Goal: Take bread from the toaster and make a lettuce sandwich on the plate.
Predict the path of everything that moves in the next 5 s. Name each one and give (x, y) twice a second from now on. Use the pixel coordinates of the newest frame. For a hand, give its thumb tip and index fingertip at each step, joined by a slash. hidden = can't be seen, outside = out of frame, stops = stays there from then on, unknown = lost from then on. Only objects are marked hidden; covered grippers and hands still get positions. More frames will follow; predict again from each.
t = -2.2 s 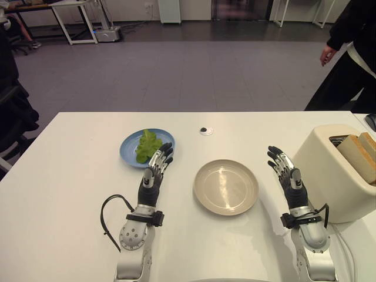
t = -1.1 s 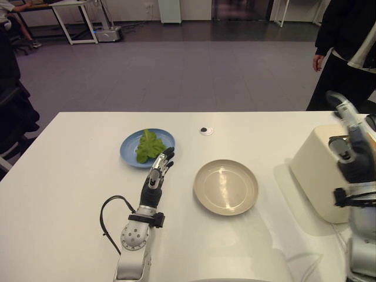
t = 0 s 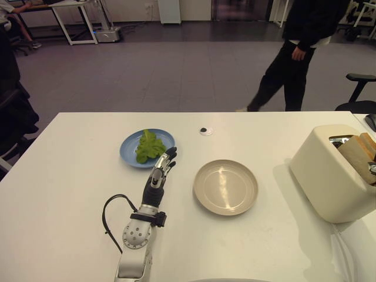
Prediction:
white bread slice: (356, 162) (356, 162) (356, 161) (356, 154) (328, 150) (281, 152) (234, 155) (222, 182) (226, 186) (228, 187) (229, 188)
left robot hand: (157, 171)/(175, 149) (156, 171)/(174, 149) (156, 172)/(173, 149) (155, 172)/(173, 149) (155, 171)/(173, 148) (156, 170)/(173, 148) (156, 170)/(173, 147) (157, 171)/(174, 148) (157, 172)/(173, 149) (153, 169)/(170, 144) (152, 164)/(159, 144)
right robot hand: (370, 166)/(375, 148) (365, 163)/(371, 147) (359, 166)/(369, 142) (359, 159)/(371, 138) (334, 151)/(341, 135) (289, 148)/(290, 130) (244, 145)/(239, 126) (231, 174)/(228, 159) (234, 177)/(232, 161) (255, 149)/(243, 127) (267, 150)/(248, 125)
bystander's hand: (294, 57)/(297, 61) outside outside outside outside outside outside (92, 32)/(90, 35) (139, 27)/(137, 30) (211, 22)/(208, 26) (254, 29)/(251, 33)

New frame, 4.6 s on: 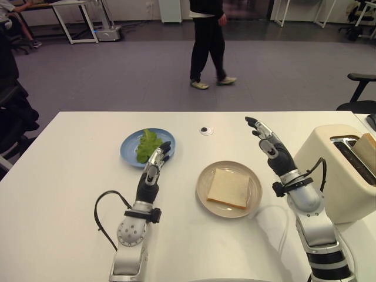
green lettuce leaf: (150, 147) (149, 145) (148, 144) (150, 146) (175, 132) (209, 158) (231, 181) (230, 190) (229, 194) stops
left robot hand: (153, 167)/(169, 143) (152, 163)/(157, 144) (150, 159)/(145, 145) (147, 153)/(145, 142) (169, 133)/(173, 119) (203, 156)/(208, 143) (220, 178)/(226, 166) (223, 177)/(224, 149) (219, 165)/(216, 128) (173, 160)/(183, 134) (146, 164)/(162, 140)
right robot hand: (260, 143)/(246, 118) (268, 152)/(248, 127) (276, 162)/(251, 136) (275, 162)/(250, 136) (274, 162)/(250, 137) (279, 156)/(257, 132) (282, 153)/(261, 129) (282, 152)/(261, 129) (303, 146)/(279, 112) outside outside
bystander's hand: (226, 22)/(223, 25) (261, 31)/(258, 35) (297, 40)/(294, 44) (316, 39)/(312, 43) (309, 46)/(307, 51) (317, 52)/(315, 56) (324, 57)/(321, 62) (324, 58)/(320, 63) (323, 58)/(319, 63) stops

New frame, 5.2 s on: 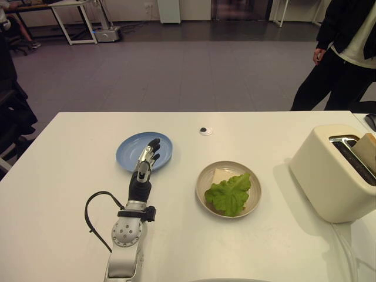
white bread slice: (229, 188) (229, 188) (229, 188) (229, 188) (229, 188) (229, 188) (229, 188) (229, 188) (226, 184) (230, 161) (230, 161)
white bread slice: (370, 156) (370, 142) (347, 106) (245, 160) (234, 178) (231, 188) (230, 189) (230, 189) (226, 184) (230, 160) (230, 160)
green lettuce leaf: (229, 194) (229, 194) (229, 194) (229, 194) (229, 194) (229, 194) (229, 194) (229, 194) (225, 189) (229, 164) (229, 164)
beige plate: (229, 189) (229, 189) (229, 189) (229, 189) (229, 189) (229, 189) (229, 189) (229, 189) (226, 184) (231, 161) (231, 161)
left robot hand: (144, 164)/(159, 140) (146, 163)/(159, 139) (146, 162)/(159, 138) (148, 163)/(161, 138) (149, 163)/(162, 138) (150, 164)/(163, 139) (170, 188)/(180, 169) (217, 248)/(223, 243) (217, 241)/(224, 234) (219, 194)/(222, 189) (180, 168)/(200, 154)
right robot hand: outside (375, 159)/(375, 141) outside (255, 144)/(246, 129) (238, 163)/(231, 152) (240, 155)/(229, 149) (248, 167)/(232, 165) (248, 263)/(237, 256) (236, 235)/(231, 229) (225, 206)/(223, 199) (271, 162)/(237, 144)

